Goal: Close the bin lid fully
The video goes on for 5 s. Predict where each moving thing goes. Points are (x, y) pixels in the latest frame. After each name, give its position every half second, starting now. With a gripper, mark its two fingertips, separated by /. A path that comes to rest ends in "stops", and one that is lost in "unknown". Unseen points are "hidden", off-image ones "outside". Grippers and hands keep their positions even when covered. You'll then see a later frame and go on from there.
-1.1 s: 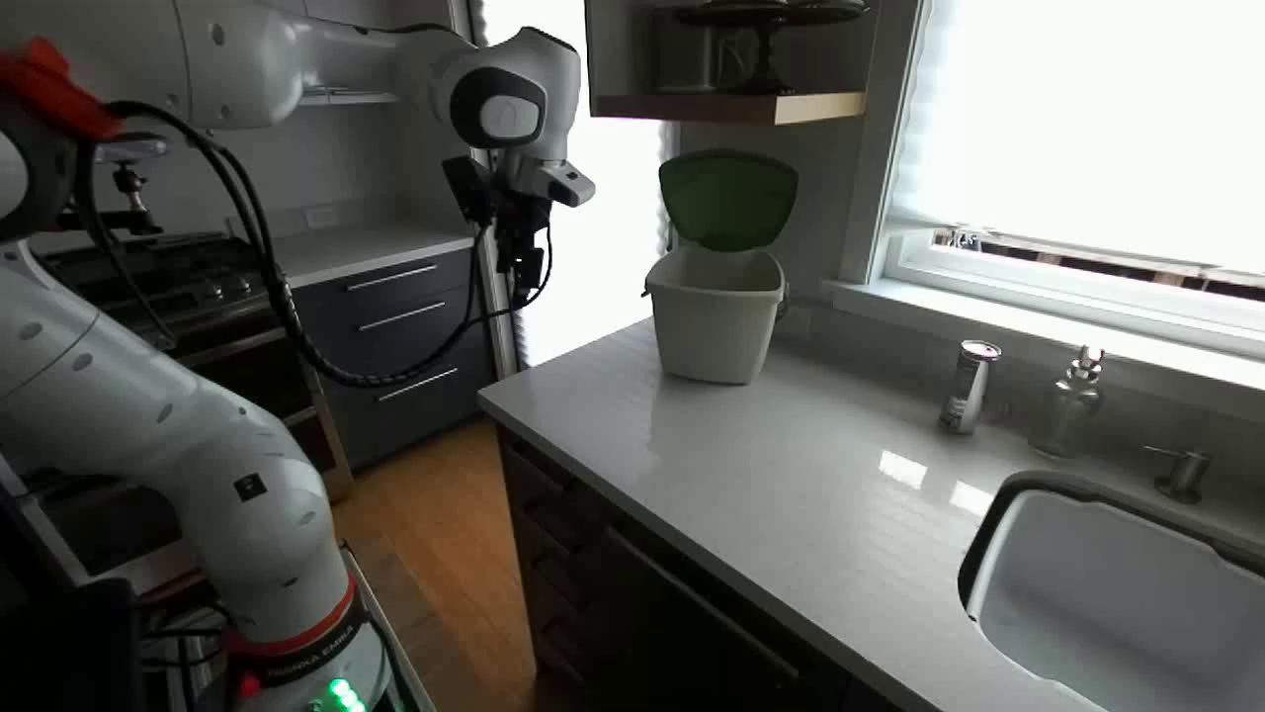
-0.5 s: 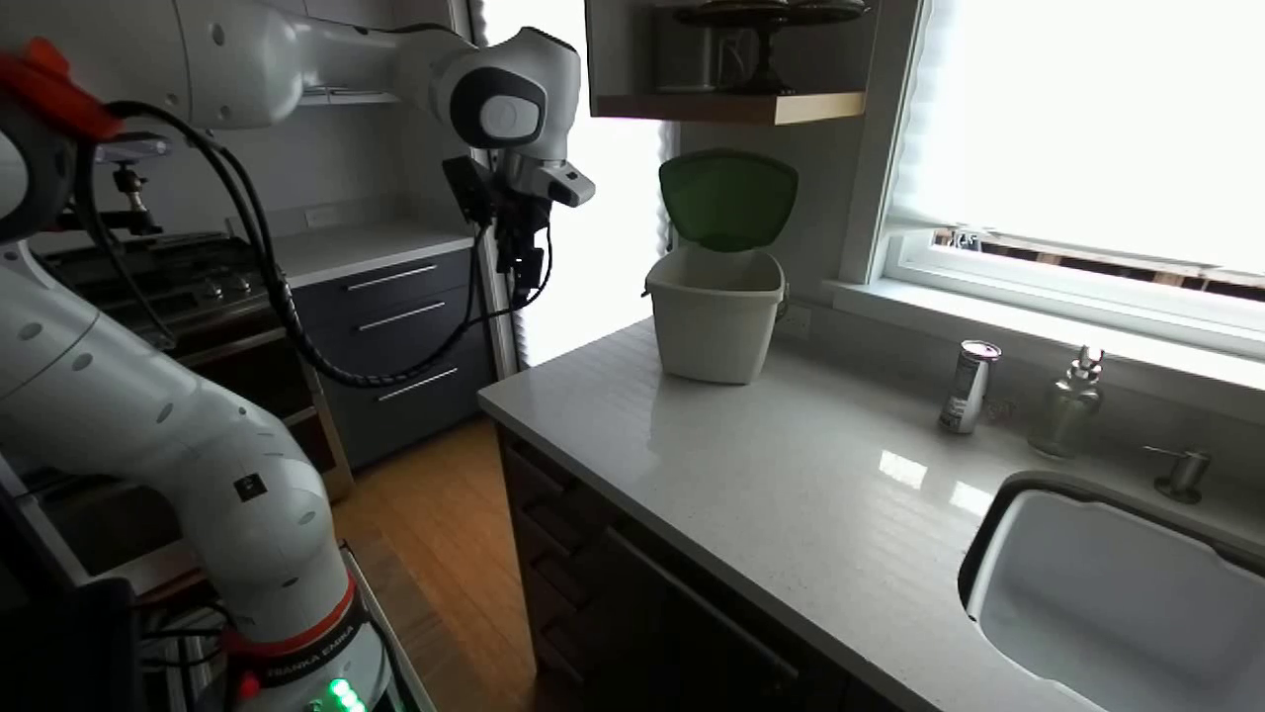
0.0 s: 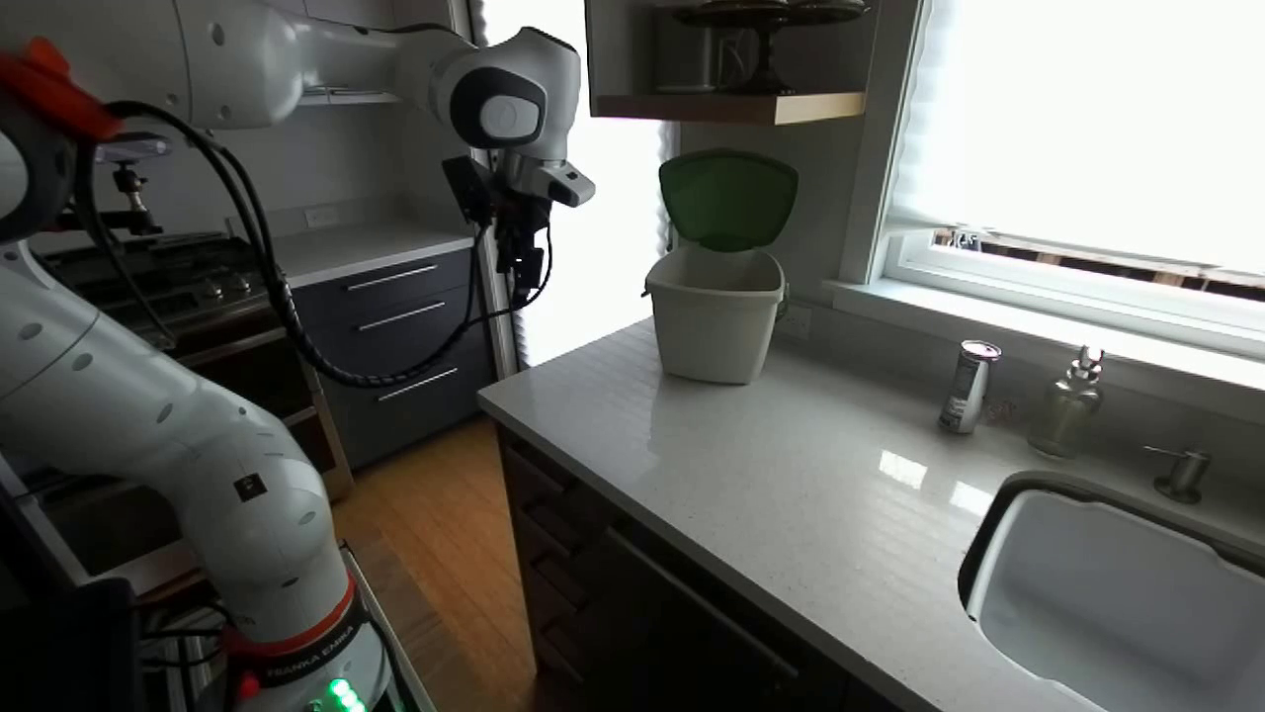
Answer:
gripper: (520, 306)/(505, 276) (531, 294)/(504, 274) (556, 275)/(521, 276) (580, 244)/(546, 263) (590, 234)/(557, 256) (605, 218)/(577, 247) (623, 194)/(608, 231) (633, 189)/(626, 213) (649, 191)/(648, 194) (665, 183)/(665, 183) (668, 182)/(668, 182)

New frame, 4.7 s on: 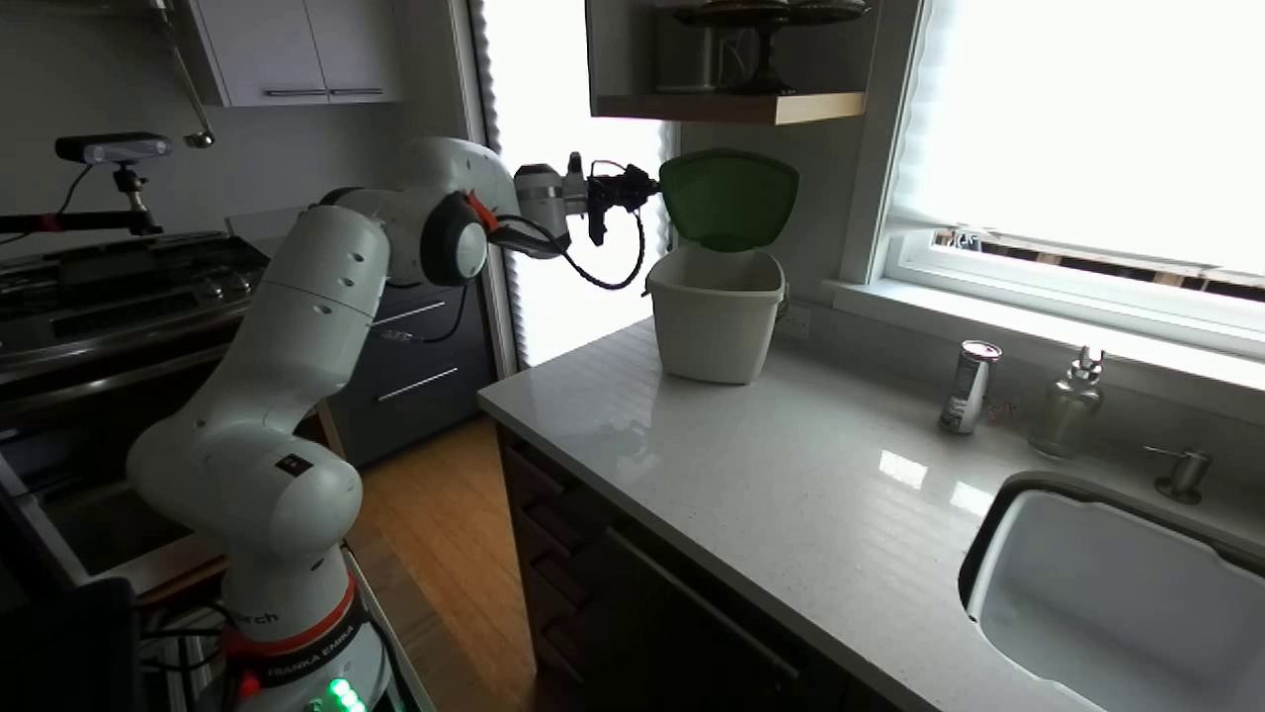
green bin lid: (727, 200) (727, 200) (727, 201) (726, 203) (718, 259) (715, 277) stops
gripper: (666, 183)/(666, 183) (672, 180)/(672, 180) (679, 176)/(679, 176) (680, 181)/(680, 181) (678, 185)/(678, 186) (667, 210)/(666, 210) (644, 218)/(644, 218) (620, 225)/(620, 225) (564, 226)/(564, 226) (523, 217)/(523, 217) (507, 205)/(506, 205)

